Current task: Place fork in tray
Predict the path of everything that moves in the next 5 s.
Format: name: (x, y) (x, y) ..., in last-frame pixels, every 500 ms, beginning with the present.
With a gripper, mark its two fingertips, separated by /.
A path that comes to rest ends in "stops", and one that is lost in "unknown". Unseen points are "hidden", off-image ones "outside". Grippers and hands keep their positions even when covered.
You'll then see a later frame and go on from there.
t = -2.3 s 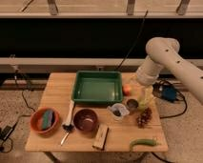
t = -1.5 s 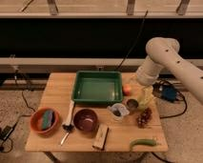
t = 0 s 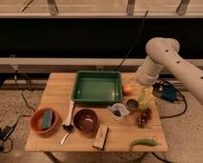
dark purple bowl: (86, 121) (86, 121) (86, 121) (86, 121) (86, 121) (86, 121) (86, 121) (86, 121) (87, 121) (93, 123) (99, 125)
wooden board eraser: (101, 137) (101, 137) (101, 137) (101, 137) (101, 137) (101, 137) (101, 137) (101, 137) (102, 137) (105, 139) (109, 141)
robot's right gripper: (142, 106)/(125, 88) (139, 107)/(122, 89) (125, 110)/(106, 95) (102, 112)/(80, 100) (87, 115)/(65, 106) (87, 115)/(65, 107) (74, 113)/(53, 106) (70, 114)/(50, 107) (73, 116)/(54, 109) (76, 119)/(57, 111) (82, 127)/(62, 119)

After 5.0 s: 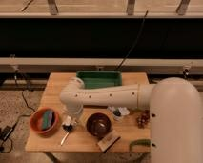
robot's right gripper: (82, 127)/(62, 119) (81, 131)/(61, 123) (77, 132)/(57, 126) (78, 131)/(58, 124) (75, 134)/(53, 129) (75, 137)/(53, 132) (75, 136)/(54, 130) (76, 136)/(54, 130) (76, 138)/(54, 133) (77, 138)/(55, 134) (77, 138)/(56, 134)

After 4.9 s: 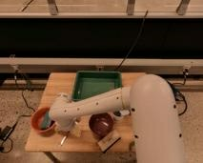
metal fork: (69, 134) (69, 134) (69, 134) (69, 134) (70, 134) (71, 132) (75, 126) (79, 118) (86, 108) (91, 99) (97, 90)
white dish brush with black bristles: (69, 117) (69, 117) (69, 117) (69, 117) hidden hidden hidden (69, 112) stops
robot's right gripper: (77, 138)/(56, 134) (78, 138)/(57, 134) (75, 138)/(60, 136) (69, 137)/(66, 137) (68, 137)/(66, 137) (69, 135)/(67, 135) (74, 129)/(72, 129) (78, 121)/(77, 120) (84, 111)/(83, 111) (88, 105)/(87, 104) (93, 95)/(92, 94)

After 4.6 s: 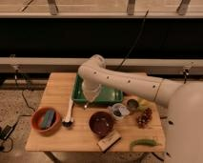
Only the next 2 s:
metal fork: (92, 98) (98, 88) (99, 86) (101, 84) (102, 82)
robot's right gripper: (89, 103)/(88, 102) (94, 94)/(93, 93) (98, 91)/(98, 90) (104, 91)/(97, 85) (105, 91)/(95, 83)

